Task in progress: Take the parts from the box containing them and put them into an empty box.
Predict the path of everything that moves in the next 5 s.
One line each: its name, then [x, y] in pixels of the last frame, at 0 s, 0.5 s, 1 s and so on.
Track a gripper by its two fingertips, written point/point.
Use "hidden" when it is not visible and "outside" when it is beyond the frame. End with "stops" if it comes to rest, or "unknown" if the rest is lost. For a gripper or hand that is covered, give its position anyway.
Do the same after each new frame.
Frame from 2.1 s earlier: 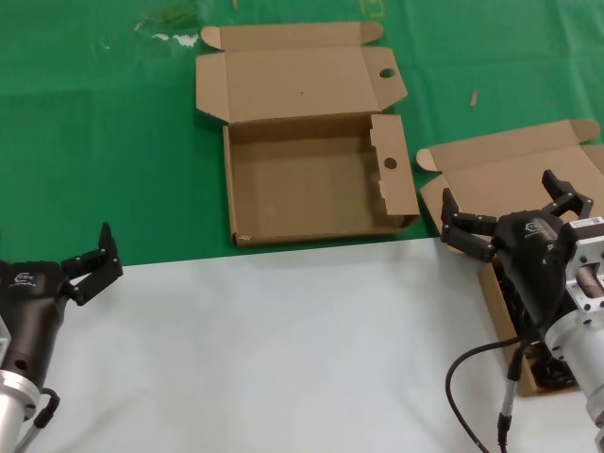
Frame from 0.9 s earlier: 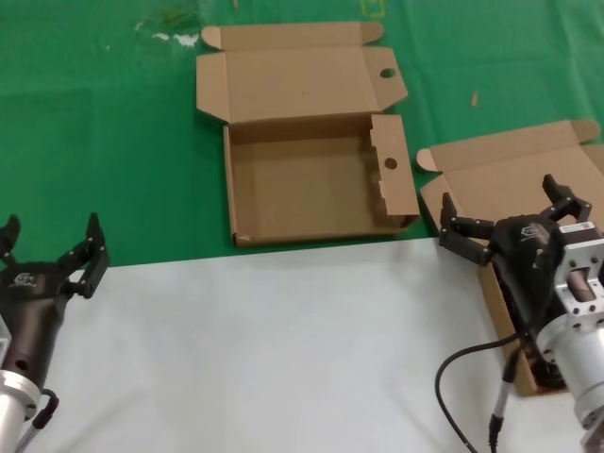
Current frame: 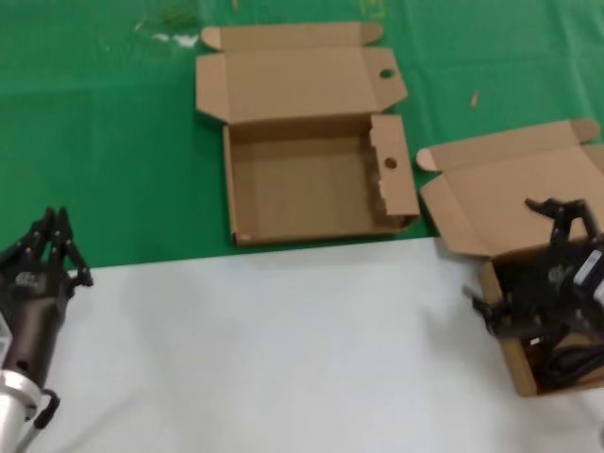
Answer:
bundled black power cable: [570, 300] [570, 300] [570, 300] [570, 300] [570, 300] [571, 300] [577, 293] [590, 276] [602, 259] [602, 236] [547, 197]
robot's right gripper: [464, 294]/[523, 211] [541, 331]/[541, 228] outside/[574, 237] outside/[573, 241] [599, 325]/[572, 255] [589, 316]/[574, 277] [581, 306]/[575, 289] [599, 269]/[594, 256] outside outside [568, 201]/[564, 187]

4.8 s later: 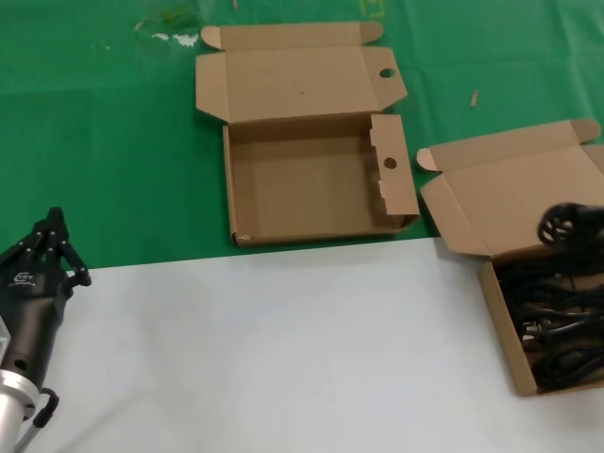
bundled black power cable: [602, 223] [462, 158] [343, 149] [294, 160] stops
robot's left gripper: [51, 210]/[57, 210] [51, 210]/[57, 210] [51, 210]/[57, 210] [51, 210]/[57, 210] [51, 210]/[57, 210] [51, 210]/[57, 210] [48, 211]/[60, 210] [34, 213]/[73, 212] [11, 219]/[91, 218] outside/[99, 222] outside/[102, 224]
robot's right gripper: outside [469, 166]/[466, 152] [340, 155]/[337, 142] [295, 166]/[292, 154] [303, 165]/[299, 149] [295, 159]/[288, 117] [281, 174]/[274, 97] [246, 188]/[262, 95] [249, 182]/[296, 95] [296, 173]/[369, 108] [378, 181]/[467, 144]

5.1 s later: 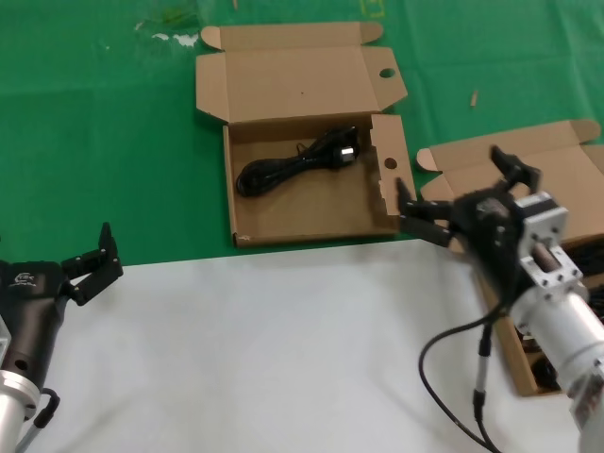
robot's right gripper: [397, 185]/[489, 154] [440, 196]/[535, 178] stops

